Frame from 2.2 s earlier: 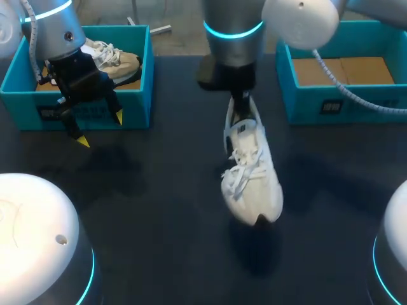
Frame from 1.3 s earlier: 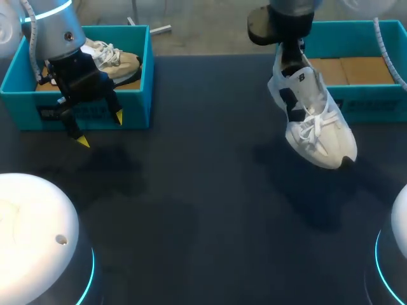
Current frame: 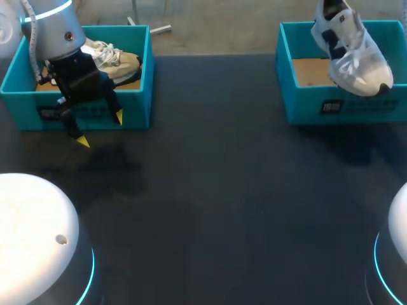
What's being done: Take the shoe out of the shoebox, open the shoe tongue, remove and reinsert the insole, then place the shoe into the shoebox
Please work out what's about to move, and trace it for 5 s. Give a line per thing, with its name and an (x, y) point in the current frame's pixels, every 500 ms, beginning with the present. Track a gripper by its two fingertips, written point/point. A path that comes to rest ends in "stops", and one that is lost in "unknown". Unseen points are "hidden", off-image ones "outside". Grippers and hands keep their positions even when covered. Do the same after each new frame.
white sneaker: (353, 50) (357, 39) (373, 26) (368, 26) (363, 25) (358, 21) (356, 11) (356, 22) (356, 30) (357, 37) (357, 49)
robot's right gripper: (328, 7)/(327, 3) outside outside outside outside outside outside outside outside outside outside

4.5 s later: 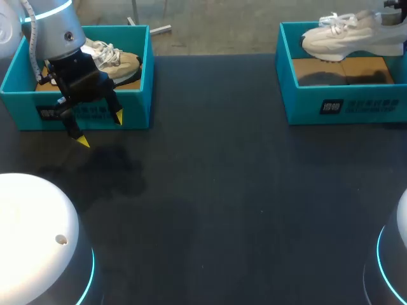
white sneaker: (357, 37) (357, 49) (357, 54) (357, 57) (353, 66) (354, 68) (355, 74) (355, 76) (355, 79) (356, 82) (357, 83)
robot's right gripper: outside outside outside outside (405, 61)/outside (406, 64)/outside (406, 74)/outside (406, 78)/outside (404, 82)/outside (404, 89)/outside (403, 91)/outside

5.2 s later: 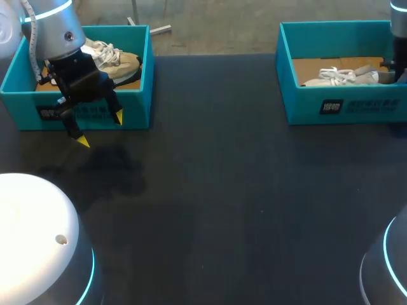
robot's left gripper: (117, 124)/(89, 145) (117, 124)/(89, 145) (117, 124)/(89, 145) (117, 124)/(89, 145) (117, 124)/(89, 145) (117, 124)/(89, 145) (117, 124)/(89, 145) (111, 118)/(83, 138) (87, 94)/(53, 109) (69, 76)/(33, 88) (53, 59)/(18, 67)
robot's right gripper: (402, 91)/outside (398, 87)/outside (398, 77)/outside (389, 58)/outside (385, 50)/outside (383, 53)/outside (378, 57)/outside stops

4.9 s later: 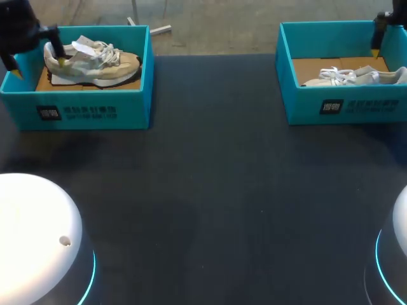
robot's left gripper: (59, 66)/(24, 75) (49, 44)/(15, 48) (50, 38)/(17, 42) (52, 33)/(21, 35) (57, 31)/(26, 30) (59, 36)/(29, 35) (63, 45)/(34, 43) (60, 51)/(34, 49) (63, 57)/(37, 56) (63, 62)/(40, 61) (62, 64)/(40, 64)

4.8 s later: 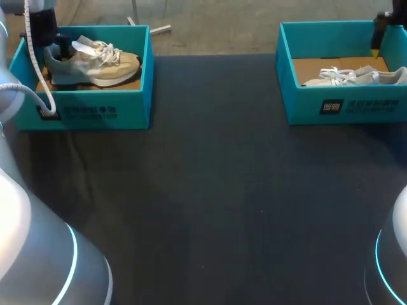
beige sneaker with paper tag: (92, 64) (92, 62) (91, 61) (91, 59) (82, 39) (72, 20) (63, 6) (67, 6) (77, 36) (85, 64) (101, 89)
robot's left gripper: (63, 64)/(40, 63) (63, 65)/(40, 64) (53, 66)/(47, 65) (50, 61)/(45, 61) (43, 43)/(38, 43) (28, 22)/(22, 21) (14, 9)/(8, 8) (16, 12)/(10, 12) (22, 46)/(15, 45) (26, 70)/(18, 69) (42, 91)/(35, 89)

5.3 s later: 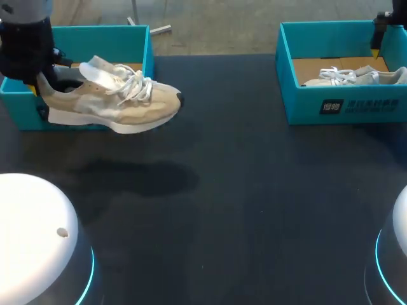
beige sneaker with paper tag: (109, 98) (124, 118) (140, 138) (162, 159) (184, 179) (200, 192) (211, 196) (217, 202) stops
robot's left gripper: (48, 95)/(40, 93) (52, 107)/(45, 105) (75, 134)/(67, 133) (102, 155)/(95, 154) (121, 173)/(114, 171) (138, 187)/(132, 186) (152, 191)/(145, 190) (158, 196)/(152, 195) (159, 196)/(153, 195) (168, 197)/(149, 194) (176, 188)/(140, 186)

